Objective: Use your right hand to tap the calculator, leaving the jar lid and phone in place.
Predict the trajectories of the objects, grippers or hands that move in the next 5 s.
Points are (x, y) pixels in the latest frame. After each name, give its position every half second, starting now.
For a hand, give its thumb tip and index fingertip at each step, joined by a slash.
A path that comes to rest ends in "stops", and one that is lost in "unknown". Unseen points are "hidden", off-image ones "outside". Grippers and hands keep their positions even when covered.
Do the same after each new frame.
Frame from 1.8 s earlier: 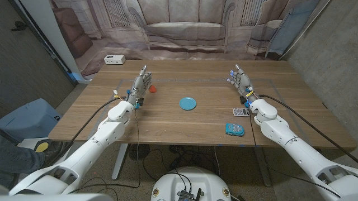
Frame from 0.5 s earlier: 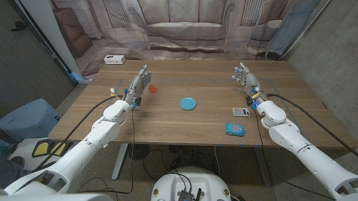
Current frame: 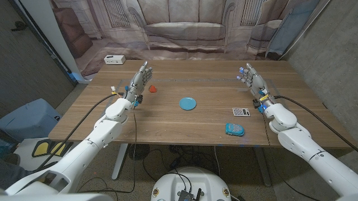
left robot hand: (147, 62)/(151, 68) (146, 61)/(150, 67) (144, 60)/(149, 67) (144, 60)/(150, 68) (148, 61)/(153, 68) (152, 60)/(156, 67) (154, 59)/(158, 66) (155, 58)/(159, 65) stops
right robot hand: (247, 63)/(241, 69) (252, 65)/(244, 69) (254, 69)/(246, 73) (258, 74)/(250, 78) (262, 79)/(254, 82) (262, 85)/(256, 85) (259, 87)/(257, 87) (256, 88)/(258, 86) (251, 90)/(257, 83) (244, 93)/(254, 82) (239, 95)/(250, 82)

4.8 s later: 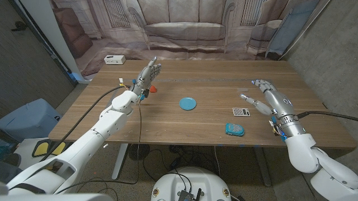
right robot hand: (240, 95)/(252, 82) (238, 95)/(249, 84) (237, 95)/(245, 86) (235, 95)/(242, 89) (233, 95)/(239, 91) (233, 96)/(239, 94) (232, 98)/(239, 96) (232, 99)/(239, 99) (231, 101)/(239, 101) (231, 103)/(239, 103) (230, 104)/(240, 105)

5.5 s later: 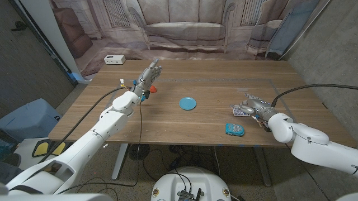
robot's right hand: (232, 105) (233, 106) (233, 107) (234, 108) (234, 109) (235, 111) (235, 112) (235, 110) (234, 107) (235, 104) (235, 101)

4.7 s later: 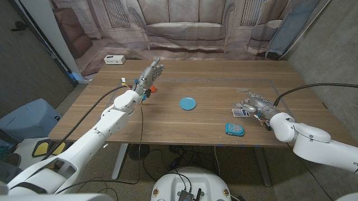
right robot hand: (233, 104)/(241, 104) (233, 102)/(240, 100) (233, 100)/(239, 97) (233, 97)/(242, 87) (234, 95)/(244, 84) (233, 91)/(243, 81) (232, 86)/(242, 78) (232, 81)/(240, 76) (233, 76)/(237, 74) (233, 71)/(234, 72) (234, 67)/(230, 70)

